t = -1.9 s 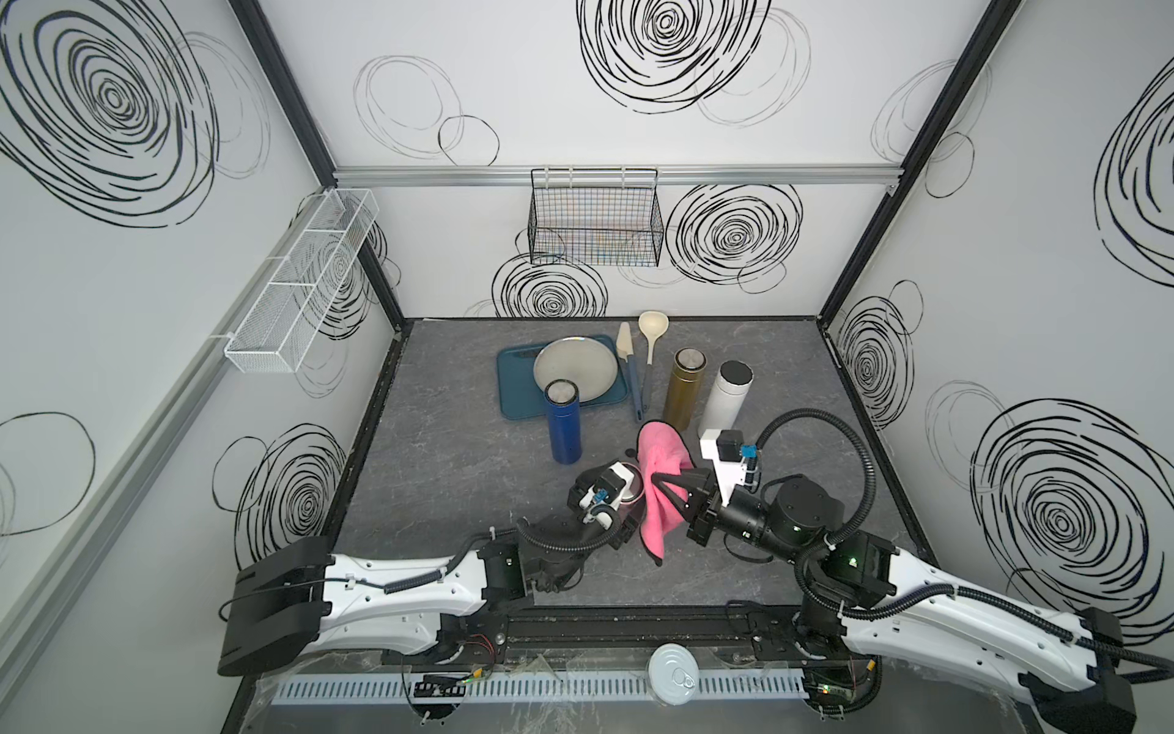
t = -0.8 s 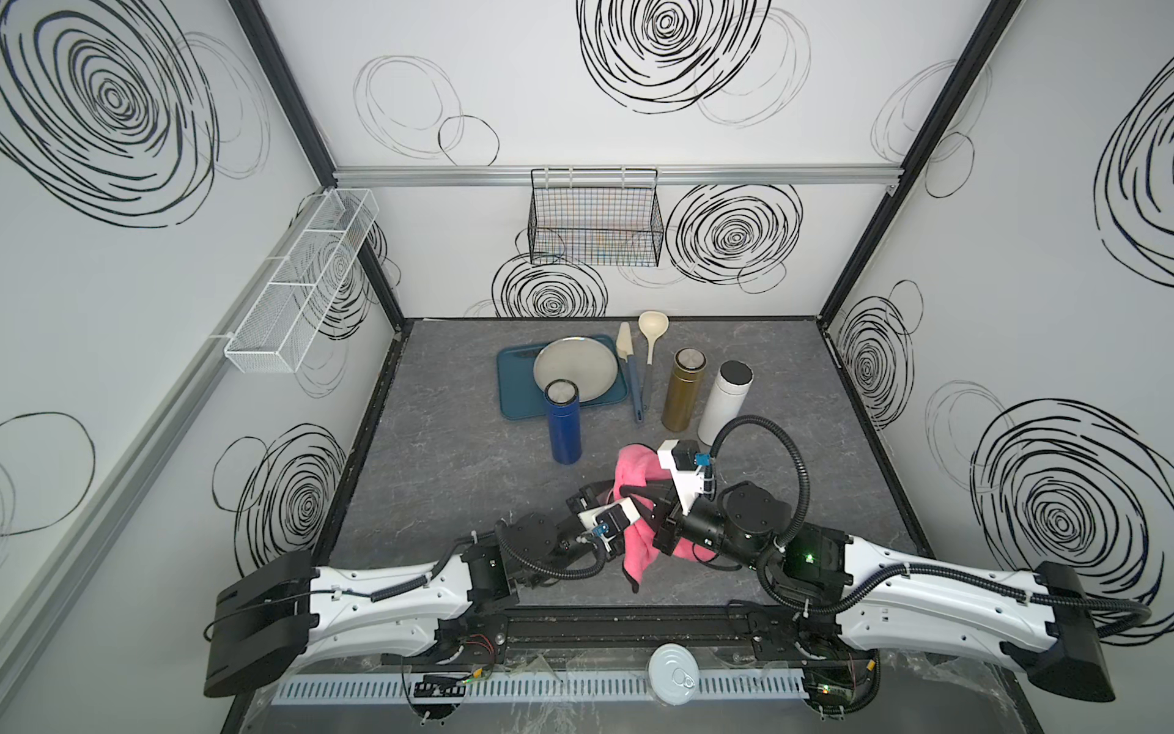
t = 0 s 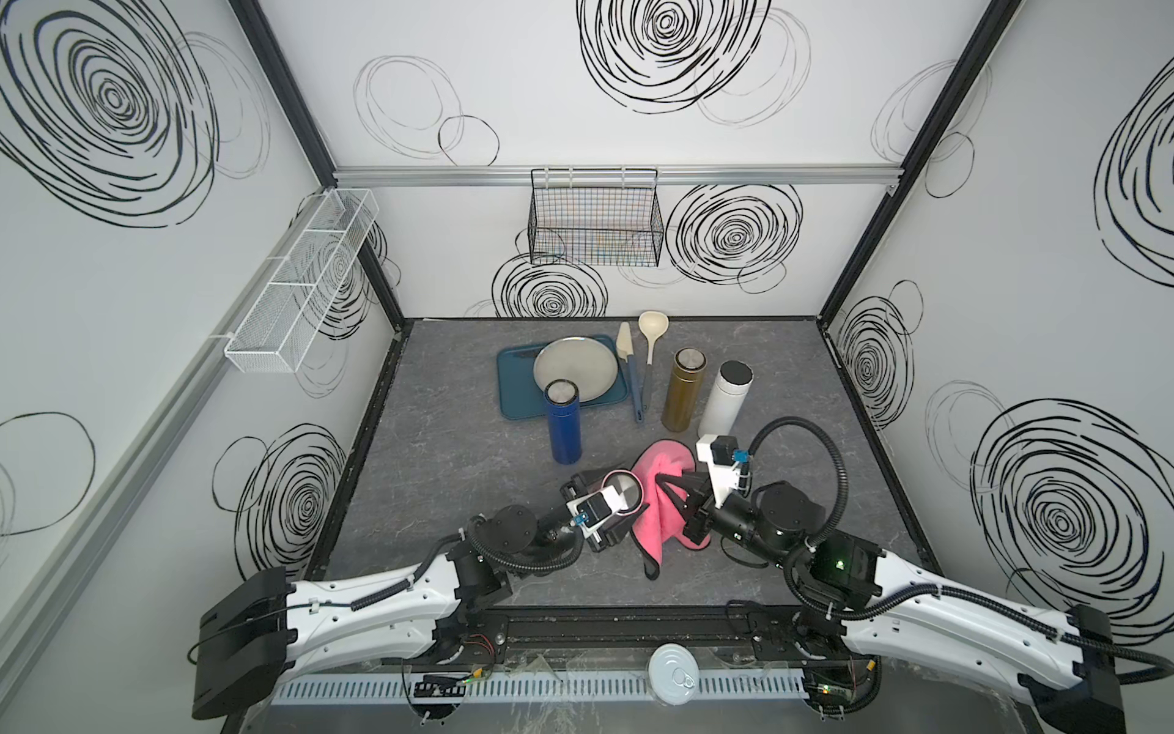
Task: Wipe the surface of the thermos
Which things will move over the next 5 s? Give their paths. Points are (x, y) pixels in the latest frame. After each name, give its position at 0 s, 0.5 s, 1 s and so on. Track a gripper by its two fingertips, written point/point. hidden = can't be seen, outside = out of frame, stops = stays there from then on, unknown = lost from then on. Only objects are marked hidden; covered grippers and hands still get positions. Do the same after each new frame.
pink thermos: (624, 497) (620, 497) (626, 506) (624, 504) (622, 503) (618, 505) (578, 483) (565, 479) stops
pink cloth: (668, 499) (649, 519) (651, 521) (648, 520) (649, 518) (635, 506) (679, 505) (642, 527) (620, 547) (618, 543) (622, 530)
robot's left gripper: (625, 465)/(647, 503) (625, 469)/(644, 507) (636, 488)/(651, 528) (630, 477)/(647, 517) (629, 478)/(646, 517) (625, 481)/(642, 520) (567, 437)/(598, 469) (534, 427)/(559, 445) stops
robot's right gripper: (655, 479)/(656, 477) (621, 511)/(622, 509) (620, 493)/(621, 491) (634, 488)/(635, 487) (624, 494)/(625, 492) (606, 505)/(607, 503) (668, 482)/(670, 481) (626, 508)/(628, 507) (613, 520)/(614, 518) stops

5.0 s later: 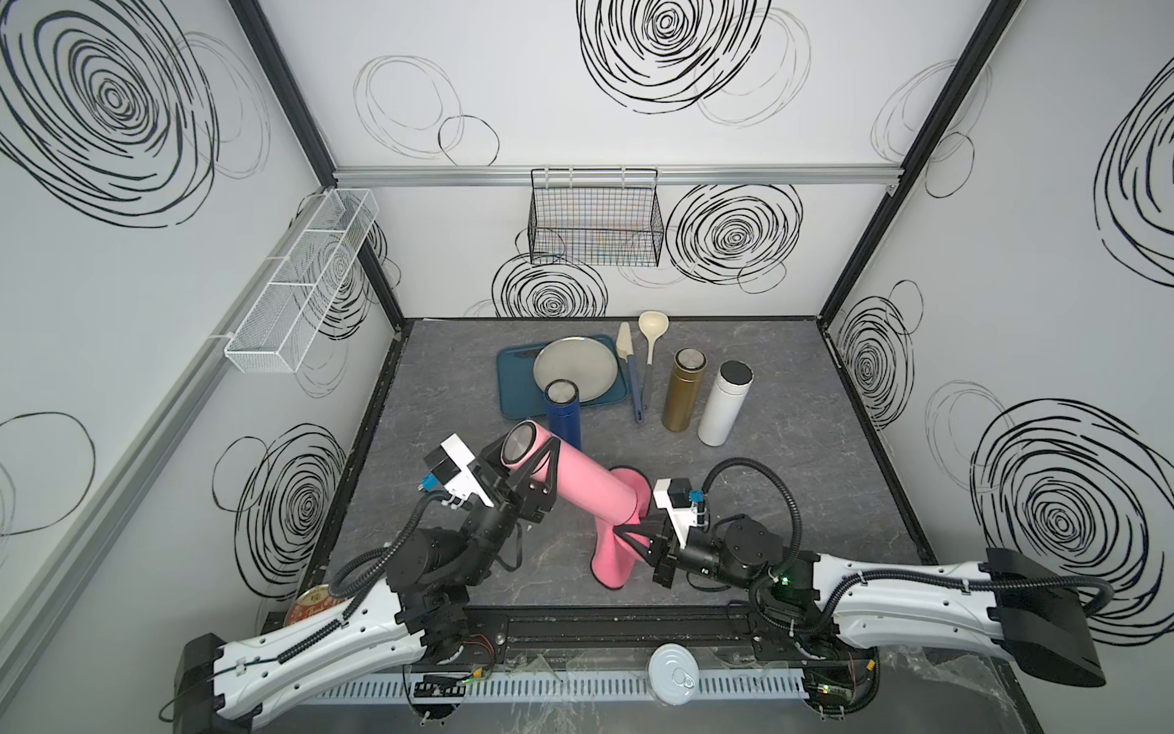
pink thermos: (570, 472) (569, 472) (568, 472) (563, 475) (563, 475) (541, 479) (475, 472) (471, 444) (475, 407) (471, 395) (471, 395)
pink cloth: (622, 530) (625, 513) (620, 556) (606, 577) (598, 580) (673, 494) (759, 473) (774, 481) (765, 486) stops
robot's left gripper: (536, 420)/(559, 438) (535, 419)/(557, 437) (534, 419)/(556, 436) (531, 418)/(553, 435) (534, 418)/(556, 435) (513, 425)/(544, 431) (433, 440)/(467, 427) (427, 416)/(459, 400) (434, 379)/(467, 366) (436, 362)/(467, 352) (437, 361)/(468, 350)
robot's right gripper: (615, 528)/(616, 526) (621, 515)/(622, 513) (624, 508)/(625, 506) (621, 513)/(621, 511) (600, 536)/(600, 534) (675, 486)/(676, 484) (752, 445)/(754, 445) (809, 454)/(811, 455) (798, 455)/(800, 456) (791, 455)/(793, 457) (789, 453)/(790, 454)

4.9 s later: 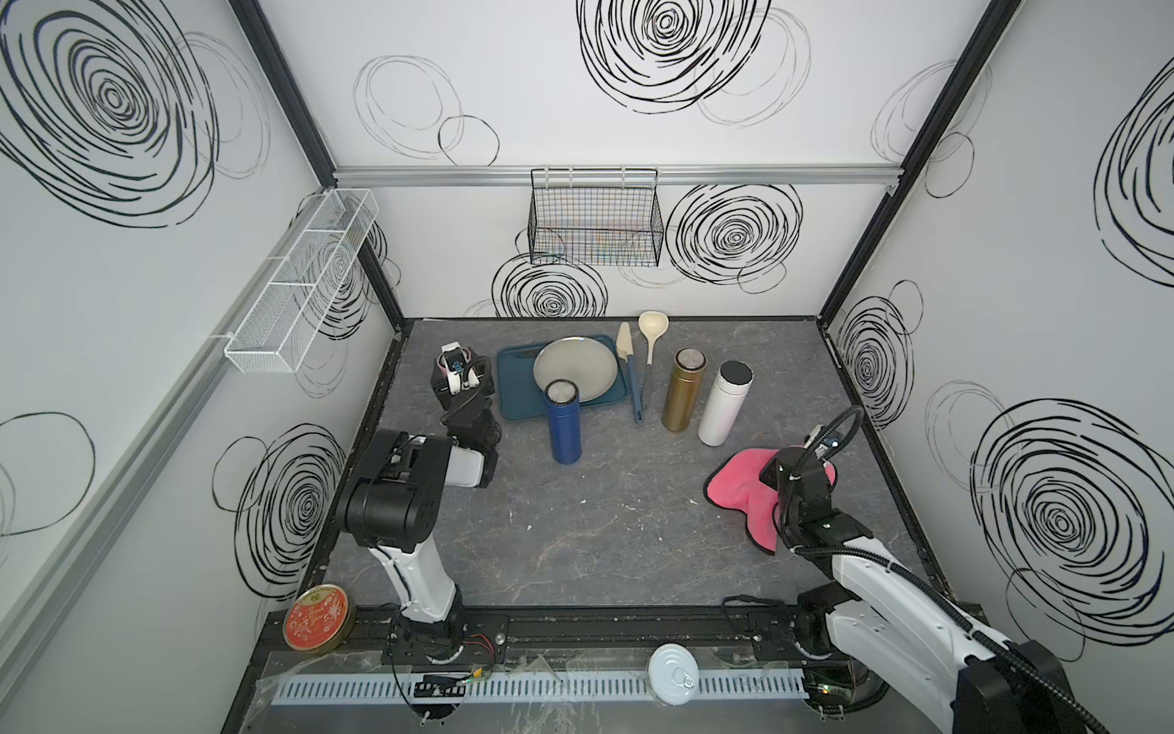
pink cloth: (763, 490) (763, 490) (763, 490) (763, 490) (763, 490) (762, 489) (766, 484) (763, 464) (640, 502) (622, 499) (615, 504)
blue thermos: (563, 422) (563, 422) (563, 422) (564, 422) (566, 422) (569, 421) (575, 428) (588, 459) (580, 468) (593, 456) (599, 464)
robot's left gripper: (438, 360)/(469, 350) (418, 356)/(465, 336) (489, 342)/(544, 345) (545, 371)/(590, 389) (551, 379)/(594, 396) (562, 378)/(591, 389) (564, 380)/(593, 393) (580, 406)/(610, 425) (566, 411)/(597, 427) (581, 399)/(612, 415) (594, 408)/(624, 430)
robot's right gripper: (789, 453)/(790, 454) (788, 453)/(790, 454) (788, 452)/(790, 453) (788, 452)/(790, 453) (787, 453)/(788, 454) (785, 451)/(787, 452) (787, 450)/(789, 451) (775, 423)/(777, 424) (637, 454)/(639, 453) (615, 471)/(616, 469) (605, 479)/(607, 477)

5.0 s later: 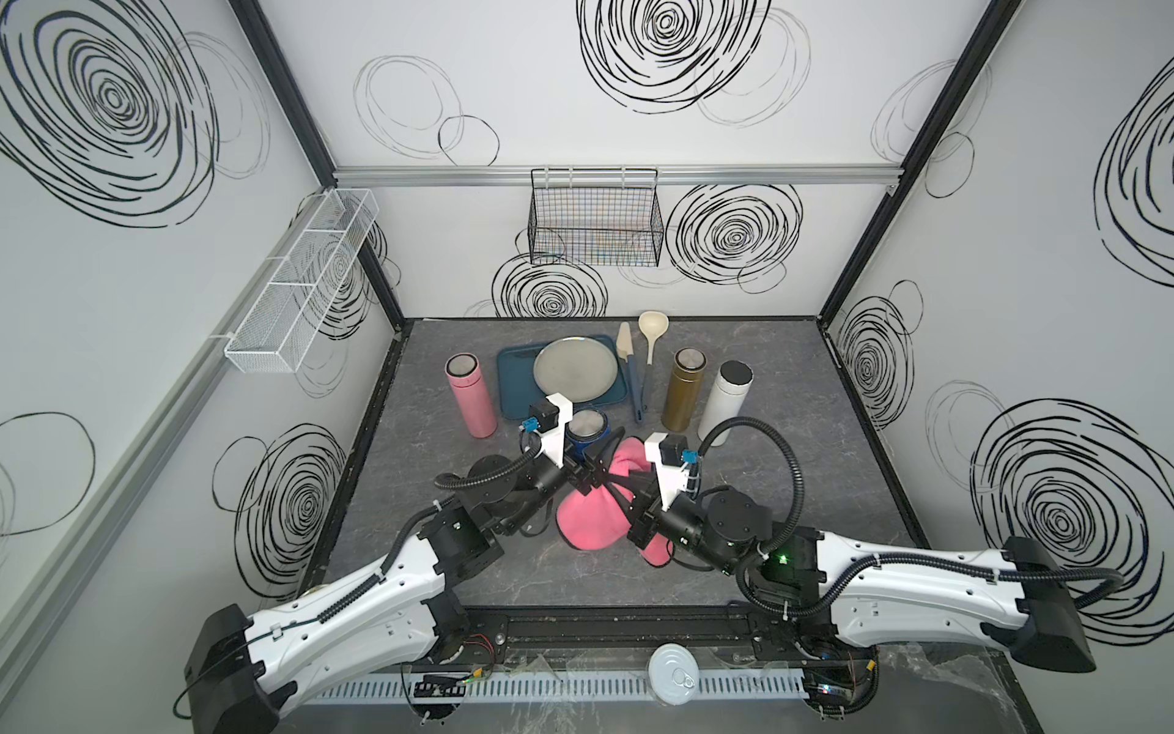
pink cloth: (614, 505) (616, 525) (615, 522) (624, 516) (632, 498) (646, 486) (648, 481) (649, 481) (654, 493) (652, 494) (653, 506)
blue thermos: (600, 464) (602, 466) (603, 466) (607, 469) (606, 471) (605, 478) (609, 482) (616, 488) (623, 495) (625, 503) (629, 512)
robot's left gripper: (594, 408)/(624, 430) (593, 409)/(624, 432) (595, 408)/(626, 432) (605, 413)/(633, 441) (607, 416)/(634, 446) (613, 426)/(638, 460) (616, 431)/(639, 468) (629, 443)/(650, 483) (638, 454)/(656, 498) (645, 466)/(658, 512) (656, 487)/(664, 537)
robot's right gripper: (604, 474)/(606, 472) (607, 499)/(609, 498) (611, 494)/(612, 492) (623, 475)/(624, 473) (624, 467)/(626, 465) (627, 470)/(628, 469) (624, 472)/(626, 471) (629, 480)/(630, 479) (634, 464)/(635, 462) (645, 459)/(646, 458) (637, 480)/(638, 480)

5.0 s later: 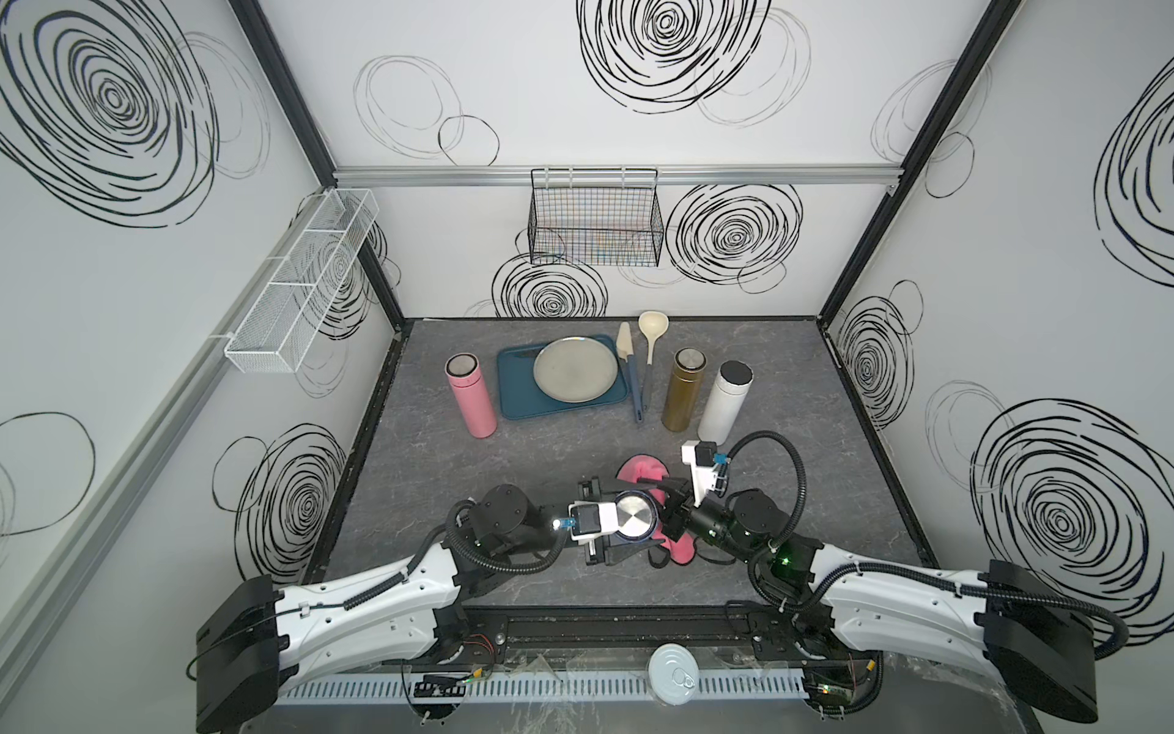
pink cloth: (653, 506) (648, 494) (643, 481) (647, 484) (646, 500) (646, 497) (641, 496) (636, 497) (635, 500) (639, 507) (631, 509)
blue thermos: (629, 512) (629, 515) (629, 519) (631, 527) (629, 533) (628, 537) (627, 539) (627, 542) (625, 548) stops
robot's left gripper: (656, 487)/(664, 537) (656, 490)/(663, 541) (661, 503)/(665, 553) (664, 516)/(664, 565) (662, 531)/(659, 578) (666, 544)/(659, 586) (667, 554)/(655, 594) (666, 559)/(652, 597) (664, 563)/(649, 601) (666, 577)/(648, 610) (661, 585)/(640, 614)
robot's right gripper: (637, 482)/(638, 481) (634, 473)/(635, 472) (644, 462)/(644, 461) (642, 472)/(643, 471) (634, 483)/(635, 482) (633, 473)/(634, 472) (640, 476)/(640, 474) (627, 487)/(628, 486) (626, 499)/(626, 498) (623, 493)/(624, 492) (618, 508)/(619, 506)

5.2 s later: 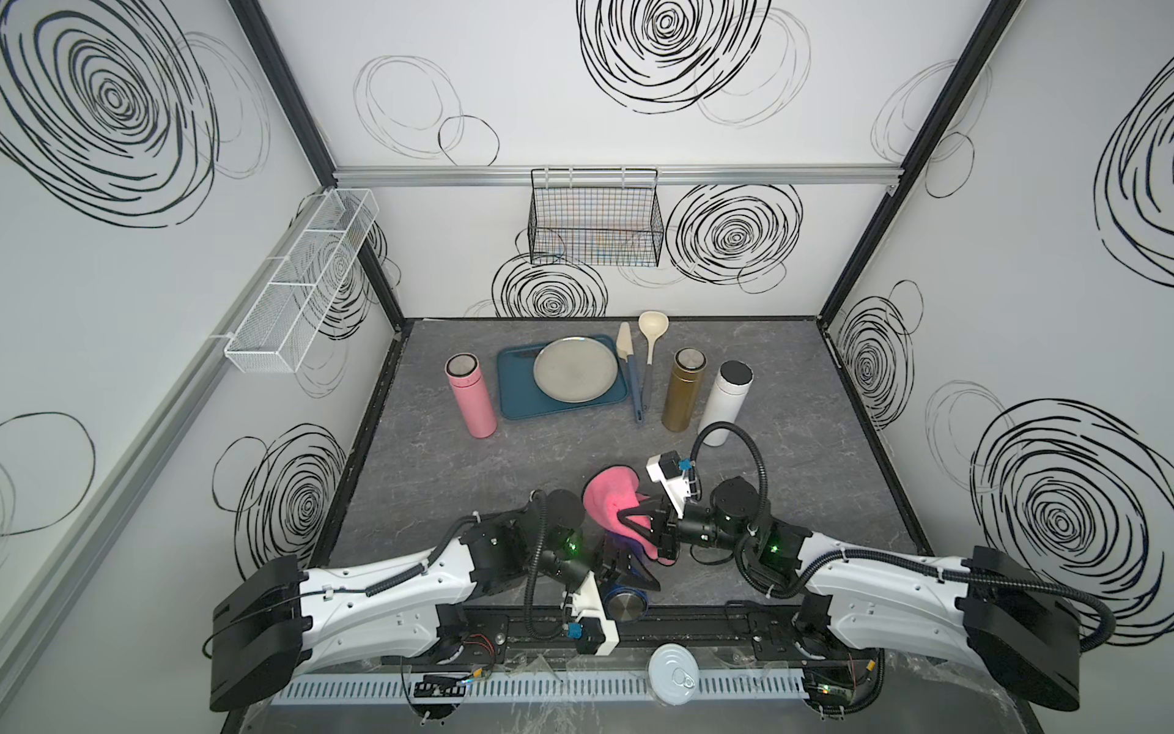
pink cloth: (626, 508) (627, 505) (629, 502) (648, 507) (671, 516) (659, 543) (650, 548) (648, 544) (640, 535) (640, 537) (637, 527)
blue thermos: (624, 558) (629, 549) (634, 539) (635, 512) (635, 481) (630, 480) (624, 477) (619, 470) (613, 454) (614, 461) (611, 451)
robot's left gripper: (659, 589)/(636, 618) (659, 589)/(636, 617) (670, 554)/(657, 594) (664, 480)/(675, 527) (644, 424)/(676, 450) (628, 419)/(668, 432) (622, 417)/(662, 427) (606, 416)/(648, 422) (589, 404)/(631, 397) (577, 416)/(616, 403) (565, 419)/(600, 401)
robot's right gripper: (617, 516)/(617, 514) (599, 520)/(599, 518) (623, 499)/(624, 497) (651, 484)/(652, 483) (654, 485)/(655, 484) (630, 497)/(631, 495) (628, 500)/(629, 498) (624, 515)/(625, 514) (606, 489)/(608, 487) (600, 488)/(601, 486) (617, 488)/(618, 487)

